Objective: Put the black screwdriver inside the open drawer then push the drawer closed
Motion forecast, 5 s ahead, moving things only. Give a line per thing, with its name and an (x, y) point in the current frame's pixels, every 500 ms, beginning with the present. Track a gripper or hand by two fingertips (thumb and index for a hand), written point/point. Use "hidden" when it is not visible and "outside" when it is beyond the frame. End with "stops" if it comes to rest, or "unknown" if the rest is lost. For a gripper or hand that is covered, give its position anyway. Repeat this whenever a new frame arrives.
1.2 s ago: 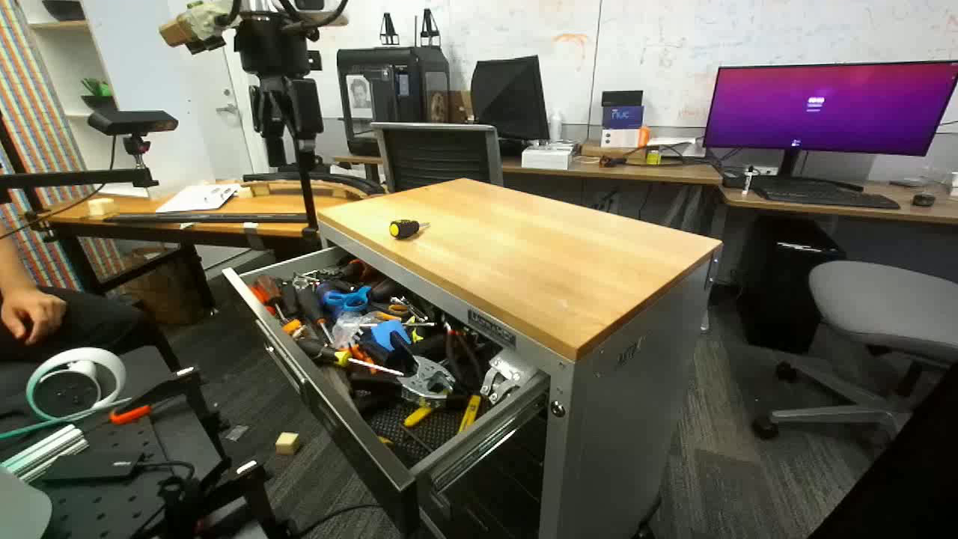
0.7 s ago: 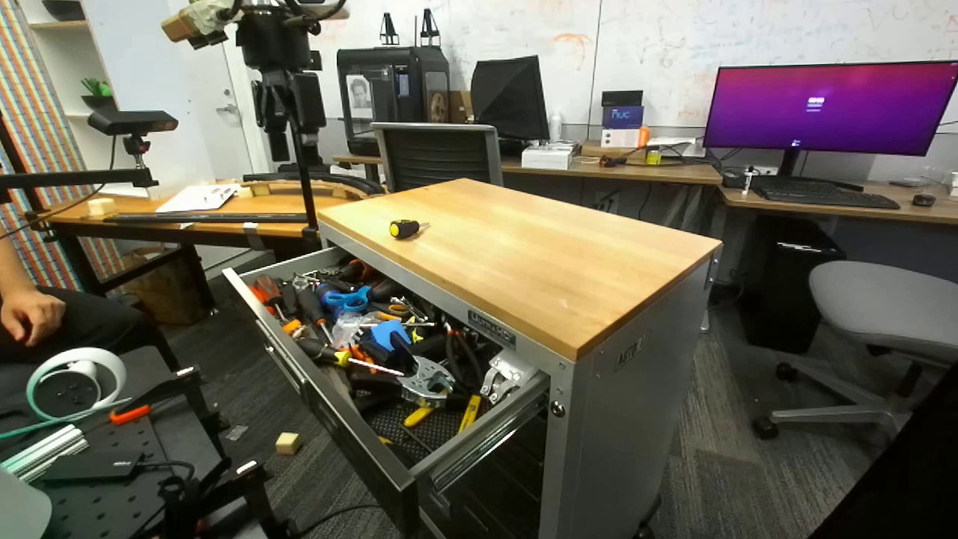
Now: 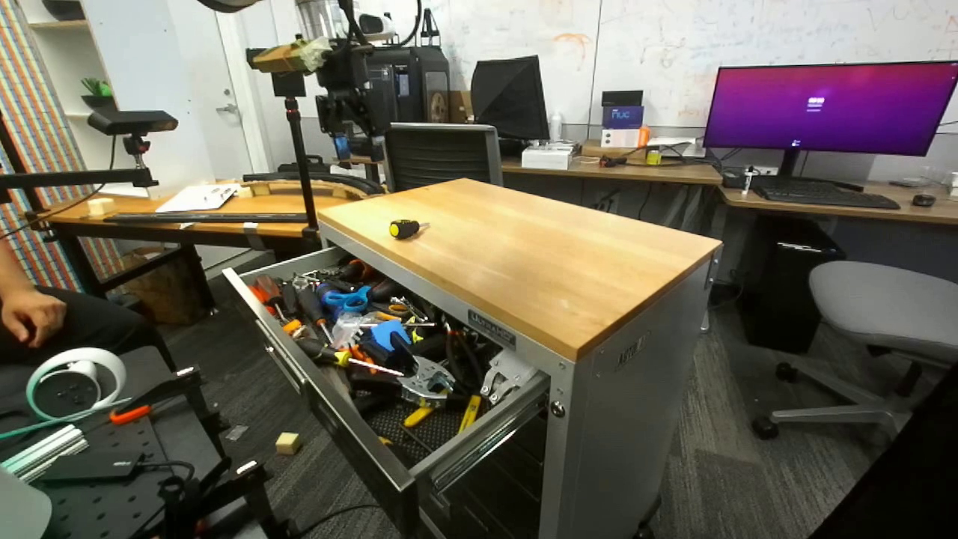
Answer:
black and yellow stubby screwdriver: (407, 229) (407, 229) (407, 229) (407, 229) (406, 231) (385, 242) (364, 282) (360, 315) (364, 315) (369, 316) (387, 316)
human hand: (22, 338)/(36, 344) (22, 338)/(36, 346) (21, 337)/(34, 344) (21, 336)/(34, 343) (21, 337)/(34, 345) (17, 339)/(30, 347) (15, 340)/(27, 348) (13, 341)/(25, 349) (9, 344)/(22, 351) stops
gripper: (379, 161)/(347, 161) (418, 194)/(386, 190) (426, 220)/(394, 213) (415, 230)/(392, 223) (411, 239)/(400, 236) (388, 251)/(379, 247) (356, 271)/(348, 266) (343, 282)/(327, 270) (289, 333)/(281, 309) (251, 378)/(251, 357) (280, 366)/(279, 364)

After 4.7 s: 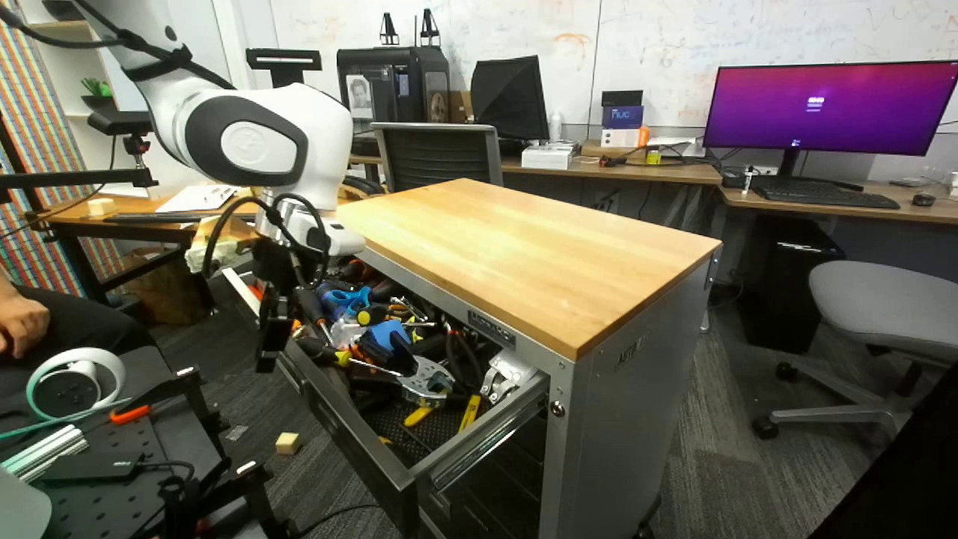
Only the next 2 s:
black and yellow stubby screwdriver: (371, 316) (401, 316) (431, 316) hidden hidden
black metal tool drawer: (385, 367) (404, 353) (424, 338) (438, 330) (439, 329)
gripper: (266, 374)/(264, 361) (299, 357)/(299, 357) (362, 314)/(362, 314) (394, 290)/(394, 290) (382, 247)/(376, 245)

